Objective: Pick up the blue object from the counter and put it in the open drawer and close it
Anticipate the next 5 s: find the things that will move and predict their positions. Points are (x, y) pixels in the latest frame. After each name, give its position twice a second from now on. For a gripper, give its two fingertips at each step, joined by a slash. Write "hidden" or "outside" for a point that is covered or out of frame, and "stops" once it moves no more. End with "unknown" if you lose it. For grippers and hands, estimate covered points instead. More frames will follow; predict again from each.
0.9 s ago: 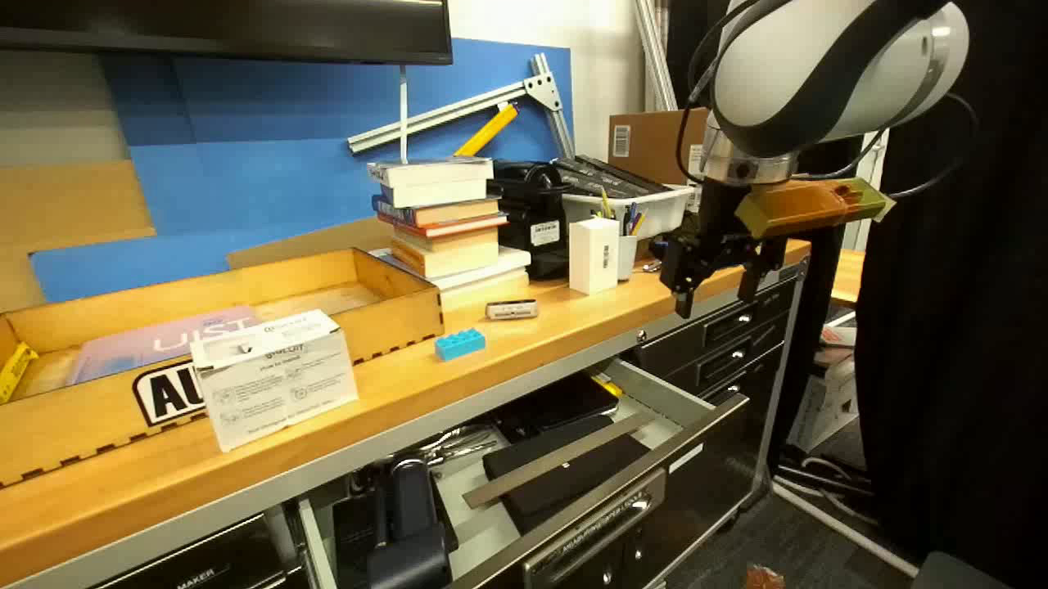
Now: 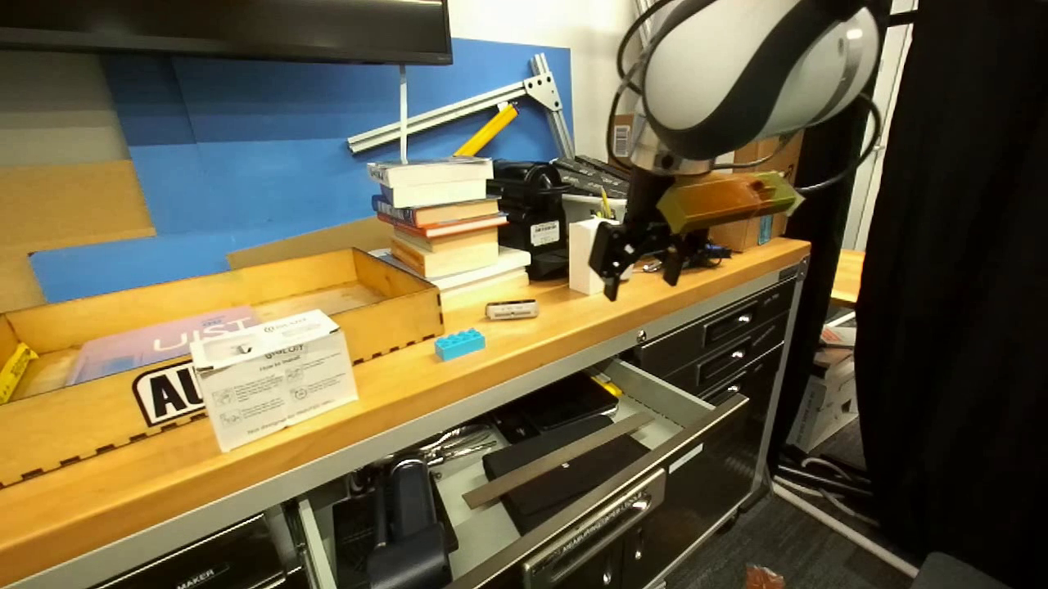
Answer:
blue toy brick: (460, 344) (460, 344) (460, 344) (460, 344) (468, 345) (522, 376) (560, 426) (569, 439) (567, 438) (565, 437) (539, 417)
black drawer with metal handle: (527, 488) (527, 488) (527, 488) (527, 488) (527, 488) (527, 488) (527, 488) (526, 487) (523, 486) (521, 484) (496, 465)
gripper: (668, 283)/(613, 298) (548, 307)/(494, 327) (499, 331)/(445, 354) (479, 333)/(429, 359) (485, 338)/(447, 359) (537, 361)/(501, 385) (583, 421)/(546, 449) (611, 412)/(562, 447) (697, 423)/(648, 465) (706, 453)/(659, 497) (653, 438)/(604, 477)

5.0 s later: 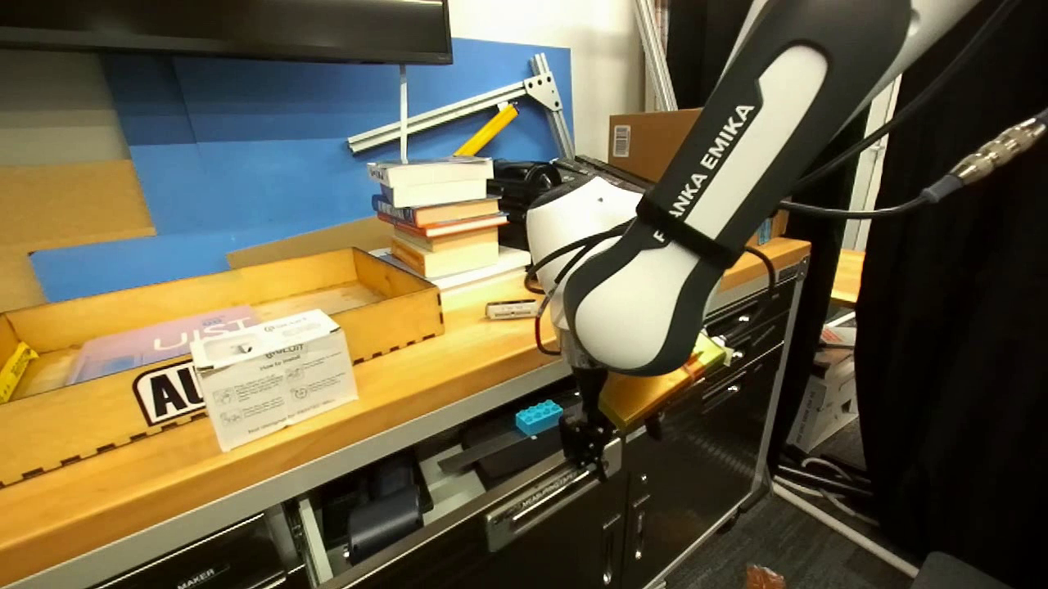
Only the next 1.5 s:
black drawer with metal handle: (496, 465) (466, 443) (455, 434) (455, 434)
gripper: (653, 438)/(604, 477) (581, 418)/(533, 455) (561, 408)/(513, 442) (569, 379)/(519, 412)

